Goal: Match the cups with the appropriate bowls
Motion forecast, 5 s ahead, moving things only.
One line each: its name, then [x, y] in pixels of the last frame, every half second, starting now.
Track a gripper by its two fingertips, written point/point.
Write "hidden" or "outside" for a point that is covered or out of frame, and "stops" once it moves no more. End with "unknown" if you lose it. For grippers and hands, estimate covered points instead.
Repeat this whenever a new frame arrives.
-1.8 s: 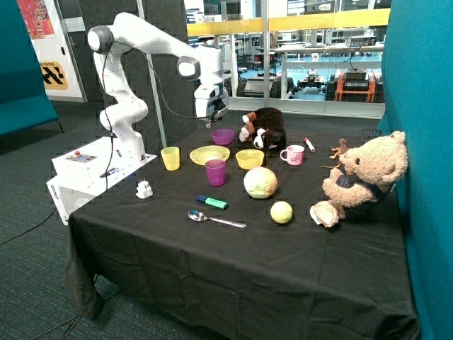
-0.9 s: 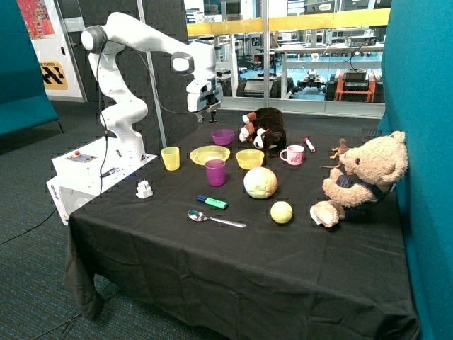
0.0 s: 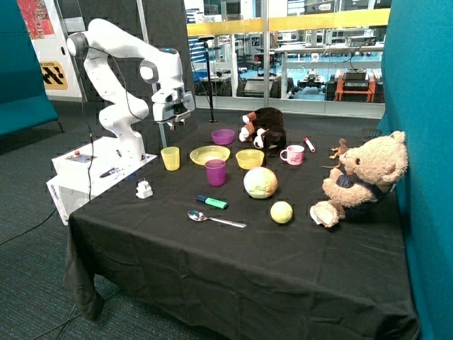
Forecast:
gripper: [175, 129]/[182, 126] [163, 136]/[170, 133] [154, 142]/[162, 139] [155, 150]/[163, 146] [157, 154]/[165, 150] [160, 155]/[167, 151] [164, 157]/[170, 153] [166, 159]/[172, 156] stops

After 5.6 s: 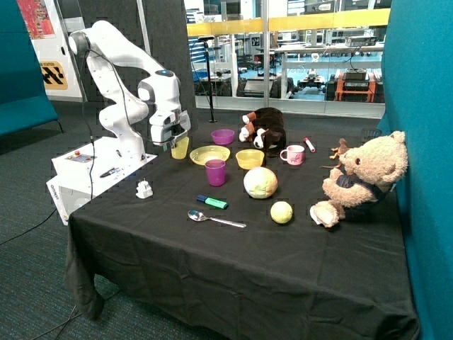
yellow cup: [180, 147] [193, 139] [207, 134] [214, 132] [224, 133] [231, 134] [233, 135] [239, 137] [246, 140] [252, 147] [253, 153]
gripper: [176, 147]/[176, 147] [191, 138]/[192, 138] [204, 134]/[204, 134] [211, 132]/[211, 132] [220, 132]/[220, 131] [225, 133]/[226, 132] [226, 135]/[227, 135] [234, 134]/[234, 134] [242, 138]/[242, 138] [247, 146]/[248, 145] [249, 152]/[249, 151]

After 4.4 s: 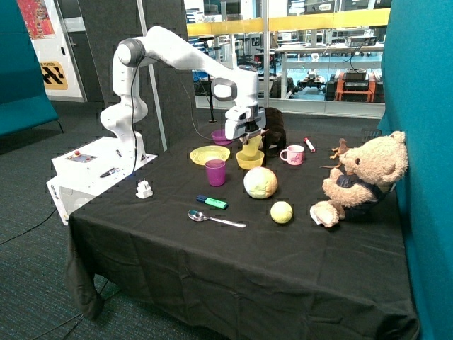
yellow cup: [251, 145] [253, 152] [253, 154] [251, 154] [249, 154] [247, 154] stops
gripper: [247, 144]/[247, 144] [248, 151]/[249, 151] [249, 153]/[249, 153] [247, 154]/[247, 154] [245, 154]/[246, 154] [244, 154]/[245, 154] [241, 155]/[242, 154] [235, 155]/[244, 150] [235, 149]/[244, 144] [224, 142]/[233, 137] [216, 142]/[225, 138]

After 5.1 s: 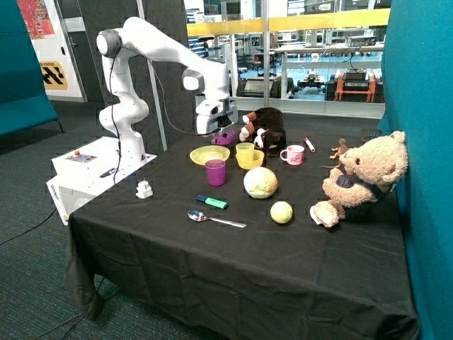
purple cup: [215, 172] [215, 172] [215, 172] [215, 172] [215, 172] [215, 172] [215, 172] [215, 172] [215, 167] [214, 160] [214, 149]
gripper: [215, 143]/[224, 138] [211, 145]/[220, 140] [210, 153]/[219, 148] [213, 160]/[221, 155] [215, 165]/[223, 160] [217, 168]/[222, 164] [220, 167]/[220, 167] [220, 167]/[220, 167] [219, 161]/[219, 160] [218, 153]/[218, 153] [217, 142]/[218, 142]

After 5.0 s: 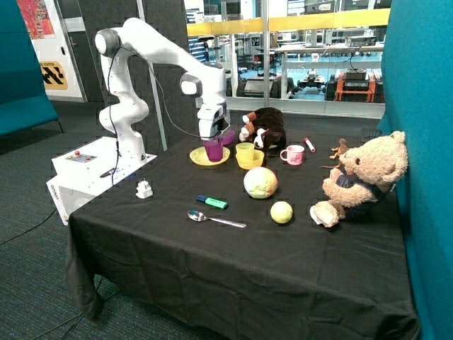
purple cup: [214, 149] [214, 139] [209, 135] [208, 133] [214, 130] [219, 127] [220, 125] [220, 123] [220, 123] [221, 127] [221, 130]
gripper: [217, 142]/[218, 142] [217, 133]/[217, 132] [212, 129]/[212, 129] [211, 128]/[211, 128] [216, 125]/[216, 125] [221, 122]/[221, 122] [220, 120]/[220, 120] [220, 117]/[220, 117] [219, 118]/[219, 118] [220, 122]/[220, 122] [220, 126]/[220, 126]

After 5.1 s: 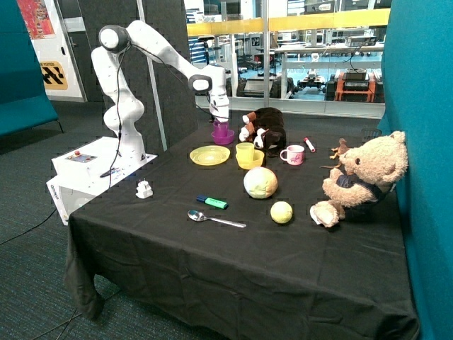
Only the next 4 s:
gripper: [220, 126]/[220, 126] [221, 128]/[221, 128] [222, 128]/[222, 128] [222, 128]/[222, 128] [222, 128]/[221, 127] [222, 128]/[220, 125] [222, 124]/[219, 121] [220, 121]/[218, 118] [211, 125]/[211, 122]

